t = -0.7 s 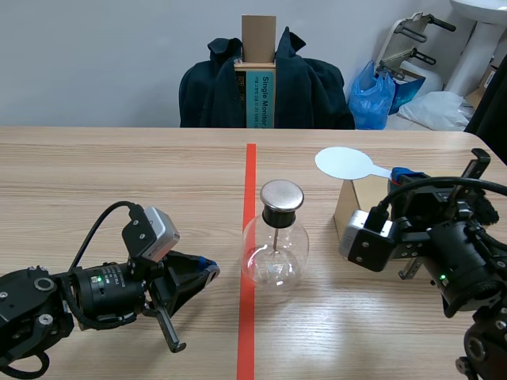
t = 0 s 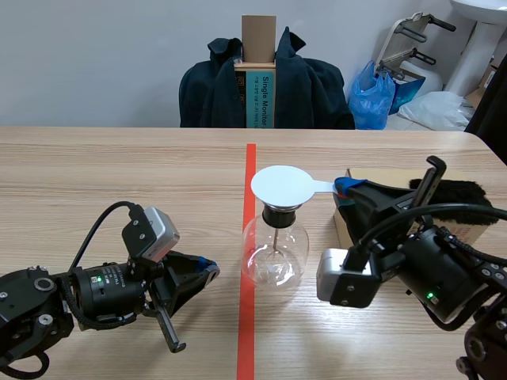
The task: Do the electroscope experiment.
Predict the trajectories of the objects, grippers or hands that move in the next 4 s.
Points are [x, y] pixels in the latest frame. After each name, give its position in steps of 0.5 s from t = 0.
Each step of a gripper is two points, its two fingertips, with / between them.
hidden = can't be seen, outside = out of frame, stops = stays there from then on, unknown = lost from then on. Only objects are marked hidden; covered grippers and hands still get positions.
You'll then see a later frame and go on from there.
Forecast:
white round paddle with red-taped handle: [292, 186] [311, 178] [330, 170] [394, 166] [405, 176] [399, 190] [399, 196] [396, 202] [396, 202]
robot's left gripper: [213, 267]/[213, 267] [213, 267]/[213, 267] [213, 267]/[213, 267] [213, 267]/[213, 267] [213, 267]/[213, 267] [212, 266]/[212, 266] [164, 249]/[164, 249] [73, 204]/[123, 283] [67, 201]/[120, 276]
robot's right gripper: [336, 190]/[336, 189] [331, 193]/[332, 191] [361, 182]/[362, 181] [434, 180]/[435, 179] [451, 201]/[452, 200] [433, 211]/[434, 210] [425, 223]/[446, 200] [401, 270]/[480, 235] outside

